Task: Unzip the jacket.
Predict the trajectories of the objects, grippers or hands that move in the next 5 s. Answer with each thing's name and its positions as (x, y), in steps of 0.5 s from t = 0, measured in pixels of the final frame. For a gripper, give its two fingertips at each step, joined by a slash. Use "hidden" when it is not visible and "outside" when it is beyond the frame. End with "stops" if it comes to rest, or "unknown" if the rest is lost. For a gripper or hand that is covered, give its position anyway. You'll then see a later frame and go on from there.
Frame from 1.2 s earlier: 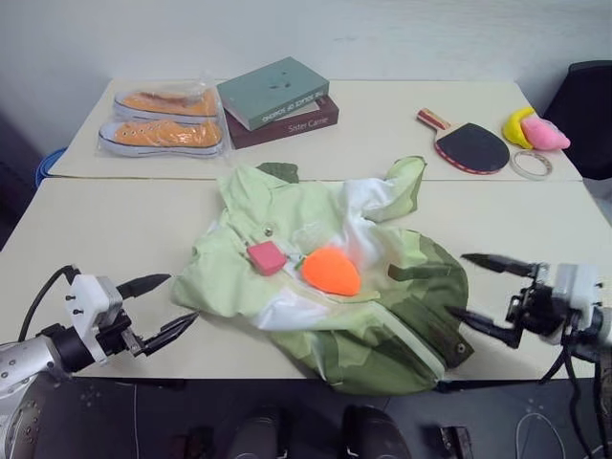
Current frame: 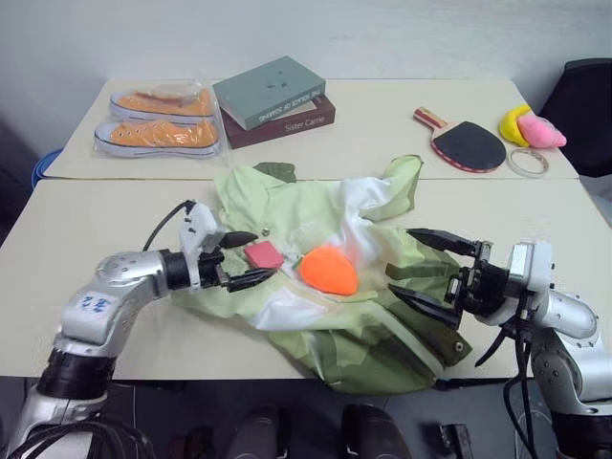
green and white jacket: (330, 274) (330, 274) (330, 274) (330, 274) (330, 274) (331, 274) (338, 269) (342, 261) stops
pink block: (266, 256) (200, 265) (122, 278) (44, 291) (44, 291) hidden (44, 291) (48, 287) stops
orange plush zipper charm: (328, 270) (328, 270) (328, 270) (328, 270) (328, 270) (329, 269) (336, 269) (357, 256) (363, 252) (362, 252) (383, 251)
left gripper: (258, 236)/(277, 271) (188, 235)/(216, 258) (104, 234)/(143, 244) (20, 232)/(70, 230) (102, 195)/(142, 225) (201, 264)/(221, 294) (218, 308)/(235, 315) (267, 320)/(280, 324) (253, 297)/(264, 322) (251, 266)/(259, 309) (296, 259)/(302, 298)
right gripper: (405, 230)/(387, 286) (382, 229)/(364, 280) (353, 226)/(337, 275) (324, 224)/(310, 271) (364, 242)/(346, 282) (455, 262)/(433, 285) (441, 238)/(438, 245) (441, 202)/(439, 209) (461, 197)/(451, 221) (432, 217)/(419, 256) (381, 237)/(376, 264)

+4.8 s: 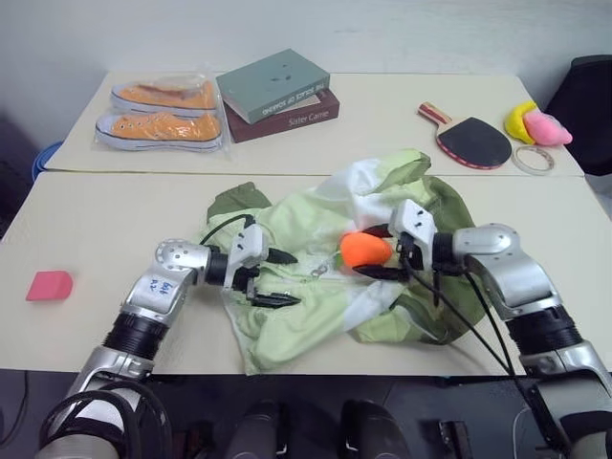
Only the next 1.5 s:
pink block: (50, 286) (50, 286) (52, 302) (52, 302)
orange plush zipper charm: (364, 251) (410, 251) (597, 259) (605, 249)
left gripper: (298, 260)/(301, 300) (293, 256)/(303, 296) (275, 264)/(289, 301) (267, 258)/(284, 292)
right gripper: (358, 232)/(352, 269) (417, 243)/(412, 257) (602, 260)/(596, 267) (610, 250)/(603, 256)

